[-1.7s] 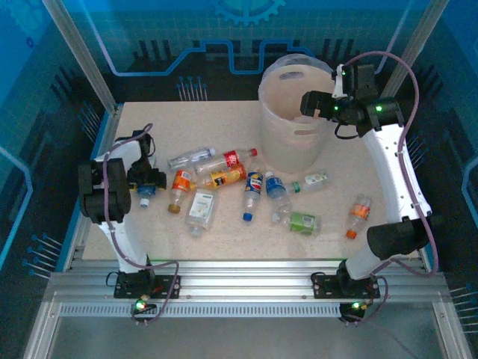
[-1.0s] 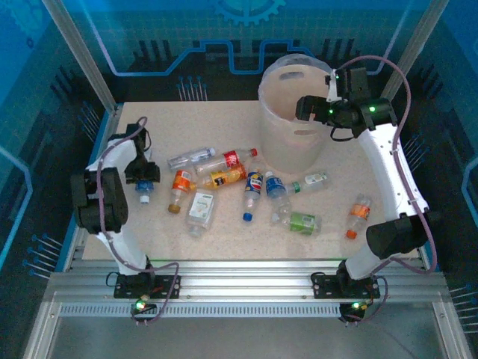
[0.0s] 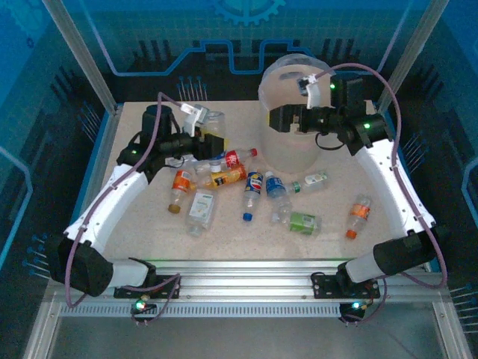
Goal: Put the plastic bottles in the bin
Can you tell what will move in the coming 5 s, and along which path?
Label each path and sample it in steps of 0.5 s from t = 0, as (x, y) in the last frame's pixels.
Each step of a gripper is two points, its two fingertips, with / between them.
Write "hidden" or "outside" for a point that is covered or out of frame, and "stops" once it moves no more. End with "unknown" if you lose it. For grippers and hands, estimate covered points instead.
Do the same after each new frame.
water bottle with blue label: (214, 140) (232, 144) (238, 145) (239, 144) (243, 142) (272, 103) (286, 79) (291, 88) (294, 101) (297, 112) hidden
robot's left gripper: (219, 137)/(228, 142) (244, 143)/(249, 150) (248, 143)/(252, 151) (250, 143)/(253, 150) (243, 136)/(251, 151) (216, 131)/(232, 148) (196, 135)/(218, 148) (184, 146)/(210, 152) (172, 151)/(200, 153) (172, 154)/(200, 155) (169, 160)/(198, 161)
robot's right gripper: (267, 118)/(286, 116) (236, 130)/(250, 122) (233, 131)/(244, 123) (230, 134)/(238, 127) (232, 131)/(240, 125) (261, 94)/(274, 88) (279, 62)/(297, 57) (278, 79)/(294, 74) (284, 97)/(299, 92) (283, 109)/(299, 103) (278, 115)/(302, 107)

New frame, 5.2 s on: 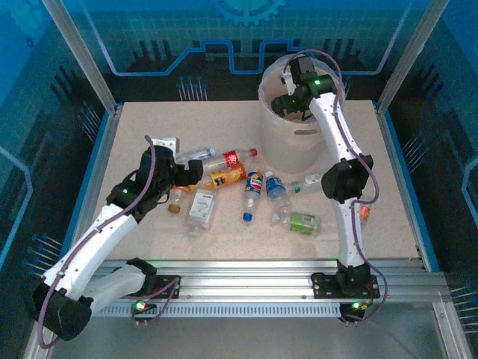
square clear bottle with white label: (201, 211) (201, 211) (201, 211) (201, 211) (201, 211) (202, 212) (209, 210) (222, 190) (234, 161) (243, 139) (247, 137)
robot's left gripper: (168, 163)/(196, 163) (165, 170)/(194, 170) (172, 188)/(199, 187) (184, 205)/(210, 206) (190, 209)/(215, 214) (190, 212)/(215, 218) (200, 214)/(219, 220) (211, 193)/(230, 200) (228, 155)/(247, 163) (239, 141)/(257, 150) (244, 140)/(261, 150)
robot's right gripper: (279, 111)/(303, 103) (290, 84)/(320, 79) (297, 104)/(327, 102) (304, 119)/(335, 119) (303, 118)/(334, 119) (303, 119)/(334, 120) (303, 120)/(333, 122) (291, 127)/(319, 129) (266, 135)/(288, 134) (252, 137)/(270, 132) (244, 137)/(261, 131)

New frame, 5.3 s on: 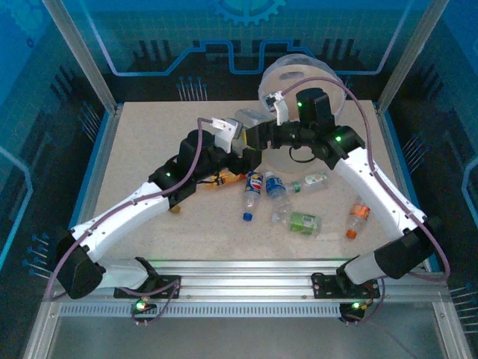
square clear bottle with white label: (247, 137) (248, 114) (264, 106) (280, 99) (289, 97) (286, 105) (287, 116) stops
robot's left gripper: (242, 139)/(261, 150) (228, 135)/(253, 148) (208, 141)/(234, 151) (198, 146)/(225, 154) (195, 150)/(222, 156) (193, 151)/(220, 156) (189, 156)/(217, 159) (171, 164)/(199, 162) (154, 181)/(181, 175) (163, 188)/(184, 181) (166, 189)/(187, 181)
robot's right gripper: (243, 136)/(254, 132) (246, 113)/(258, 109) (285, 62)/(299, 62) (290, 74)/(304, 76) (281, 86)/(293, 89) (275, 101)/(286, 106) (271, 102)/(292, 109) (283, 87)/(307, 93) (298, 103)/(327, 108) (304, 121)/(334, 126) (306, 120)/(336, 125)

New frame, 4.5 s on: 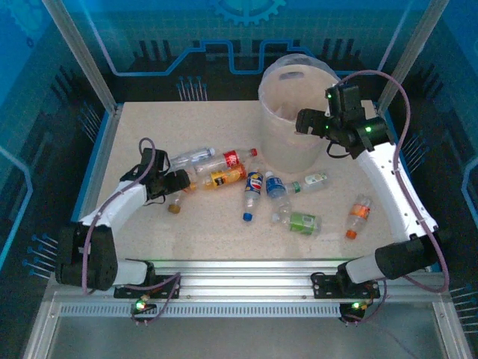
orange-label bottle with gold cap: (180, 188) (179, 188) (178, 188) (173, 190) (168, 189) (165, 177) (180, 165) (220, 153) (231, 149) (235, 147) (251, 118)
robot's left gripper: (163, 189)/(184, 181) (166, 189)/(187, 181) (166, 193)/(185, 184) (163, 201)/(179, 192) (163, 203)/(175, 195) (156, 190)/(168, 181) (181, 168)/(194, 166) (226, 156)/(235, 160) (237, 154)/(244, 159) (234, 151)/(247, 159) (222, 151)/(239, 162)
robot's right gripper: (304, 121)/(334, 126) (306, 120)/(336, 125) (304, 120)/(334, 126) (303, 121)/(333, 126) (301, 122)/(331, 127) (298, 122)/(328, 127) (279, 118)/(305, 119) (234, 135)/(252, 130) (223, 140)/(236, 135) (223, 140)/(231, 136) (241, 106)/(252, 103)

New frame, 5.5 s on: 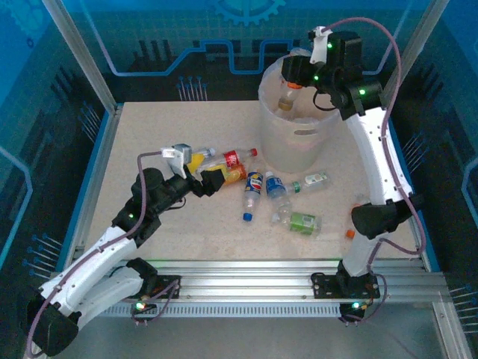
orange-label bottle with gold cap: (294, 81) (292, 92) (291, 105) (294, 112) hidden hidden hidden hidden hidden hidden hidden
robot's left gripper: (204, 156)/(224, 166) (199, 158)/(221, 166) (197, 159)/(220, 166) (197, 162)/(220, 168) (195, 164)/(219, 169) (192, 161)/(218, 168) (162, 141)/(188, 148) (164, 145)/(185, 155) (170, 152)/(189, 160) stops
robot's right gripper: (286, 65)/(301, 65) (283, 76)/(299, 76) (282, 93)/(296, 95) (281, 104)/(302, 108) (284, 98)/(311, 101) (297, 100)/(326, 104) (307, 117)/(338, 122) stops

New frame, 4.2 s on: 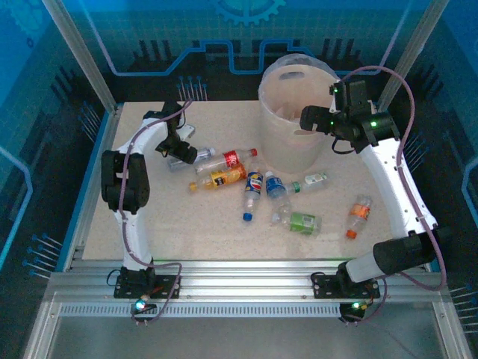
clear bottle with white cap: (190, 159) (188, 154) (185, 149) (183, 141) (181, 128) (193, 121) (225, 125) (243, 128) (242, 127) (241, 126) (253, 102)
robot's left gripper: (171, 153)/(189, 161) (173, 154)/(189, 160) (172, 158)/(191, 163) (173, 158)/(186, 161) (172, 148)/(185, 150) (190, 132)/(204, 133) (235, 140)/(246, 141) (245, 139)/(250, 139) (236, 140)/(241, 141) (240, 141)/(245, 143) (232, 136)/(249, 143)
robot's right gripper: (308, 118)/(338, 123) (308, 118)/(338, 123) (306, 119)/(335, 124) (305, 118)/(335, 123) (303, 119)/(333, 124) (293, 117)/(320, 121) (260, 113)/(279, 114) (252, 115)/(271, 117) (243, 118)/(261, 124) (231, 117)/(244, 122) (234, 106)/(243, 107)

